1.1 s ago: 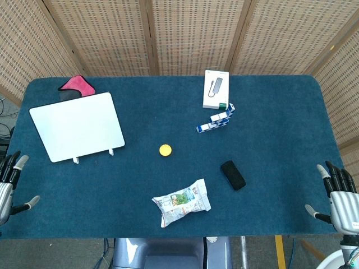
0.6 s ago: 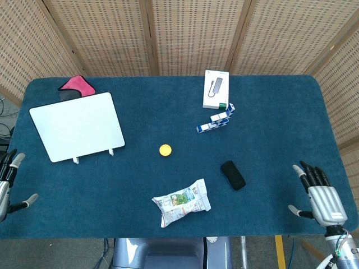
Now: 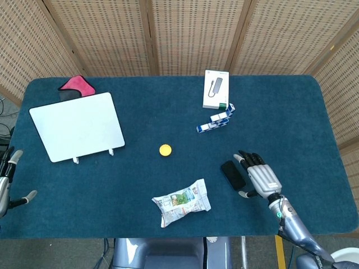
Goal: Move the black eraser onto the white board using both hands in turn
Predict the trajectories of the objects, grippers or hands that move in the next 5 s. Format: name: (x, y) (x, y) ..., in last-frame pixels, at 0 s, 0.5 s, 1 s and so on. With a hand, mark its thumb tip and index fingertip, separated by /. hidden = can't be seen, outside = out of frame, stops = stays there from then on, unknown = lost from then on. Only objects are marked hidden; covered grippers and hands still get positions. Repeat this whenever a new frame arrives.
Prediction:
black eraser: (233, 175) (233, 175) (233, 175) (228, 171) (205, 162) (171, 167) (150, 173) stops
left robot hand: (36, 191)/(22, 151) (36, 190)/(21, 149) (37, 190)/(23, 150) (37, 190)/(23, 149) (38, 189)/(24, 148) (37, 187)/(24, 147) (37, 186)/(24, 146) (39, 187)/(27, 146) (51, 187)/(44, 146) (86, 186)/(91, 148) (126, 187)/(140, 154)
right robot hand: (239, 192)/(234, 155) (230, 187)/(225, 152) (232, 184)/(228, 151) (227, 179)/(224, 155) (206, 172)/(199, 149) (174, 177)/(160, 154) (154, 182)/(136, 157) (174, 169)/(156, 135) (239, 158)/(233, 119) (299, 178)/(312, 137) (308, 189)/(326, 148)

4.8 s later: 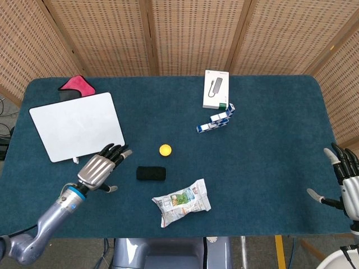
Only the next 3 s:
black eraser: (151, 173) (151, 173) (151, 173) (149, 166) (126, 144) (84, 122) (68, 122)
left robot hand: (117, 188)/(132, 151) (140, 187)/(151, 157) (144, 185)/(153, 160) (144, 176)/(151, 154) (122, 154)/(125, 134) (82, 133)/(78, 114) (69, 133)/(62, 114)

